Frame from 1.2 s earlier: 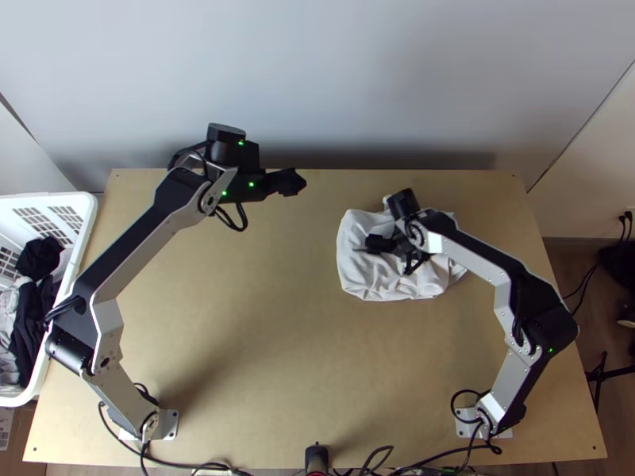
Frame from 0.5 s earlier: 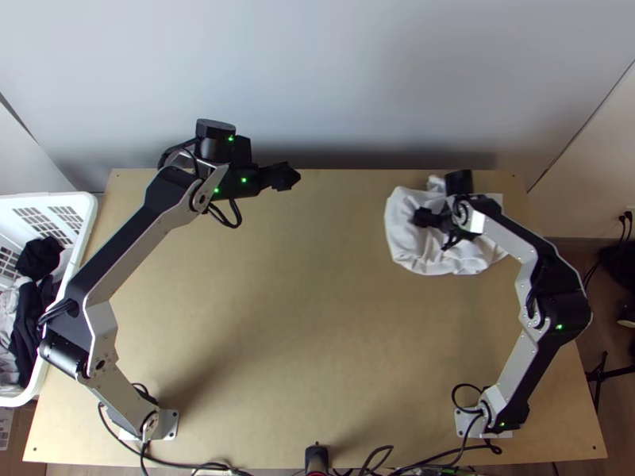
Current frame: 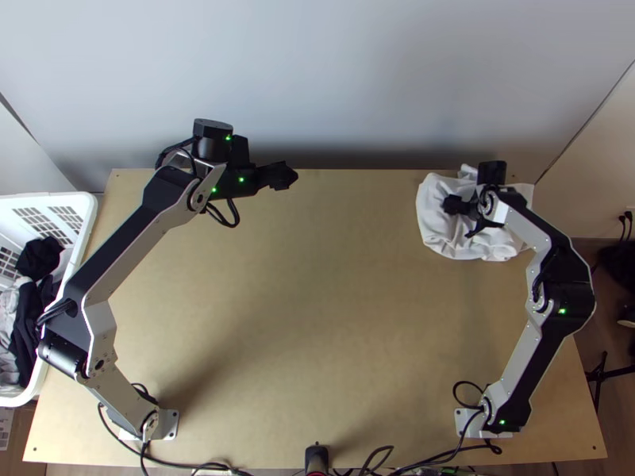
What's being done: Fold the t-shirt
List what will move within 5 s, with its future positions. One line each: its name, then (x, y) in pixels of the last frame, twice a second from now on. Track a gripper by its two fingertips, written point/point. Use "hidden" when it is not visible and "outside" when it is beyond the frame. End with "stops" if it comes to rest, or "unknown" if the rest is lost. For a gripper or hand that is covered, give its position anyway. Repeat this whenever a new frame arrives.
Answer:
robot's left gripper: (270, 182)/(299, 178) (278, 193)/(307, 189) (296, 209)/(325, 207) (290, 205)/(318, 204) (285, 203)/(314, 201) (268, 203)/(298, 203) (172, 205)/(204, 205) (115, 264)/(152, 265) (124, 282)/(159, 281) (130, 295)/(165, 292) (130, 297)/(165, 294)
robot's right gripper: (453, 208)/(484, 216) (455, 190)/(490, 198) (479, 215)/(513, 228) (483, 229)/(515, 241) (501, 231)/(535, 244) (482, 191)/(520, 203) (465, 197)/(508, 199) (474, 252)/(518, 248) (463, 281)/(505, 275) (446, 295)/(484, 289) (445, 297)/(483, 291)

